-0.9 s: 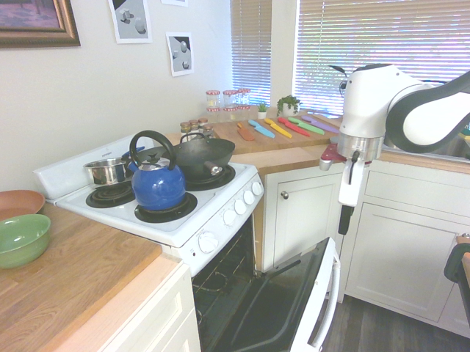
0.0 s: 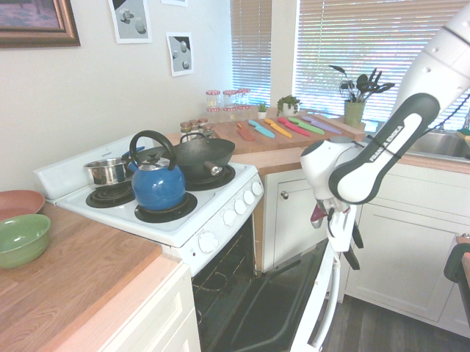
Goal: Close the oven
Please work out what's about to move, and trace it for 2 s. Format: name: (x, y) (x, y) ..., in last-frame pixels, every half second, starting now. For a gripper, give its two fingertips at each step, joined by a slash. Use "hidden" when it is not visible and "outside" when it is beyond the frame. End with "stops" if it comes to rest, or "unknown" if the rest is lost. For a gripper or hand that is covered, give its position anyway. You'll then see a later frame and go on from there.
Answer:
white oven door: (279, 308) (279, 308) (279, 308) (279, 308) (255, 316)
robot gripper: (358, 269)/(361, 248) (348, 285)/(352, 264) (338, 300)/(343, 280) (328, 316)/(334, 296) (282, 308)/(294, 288)

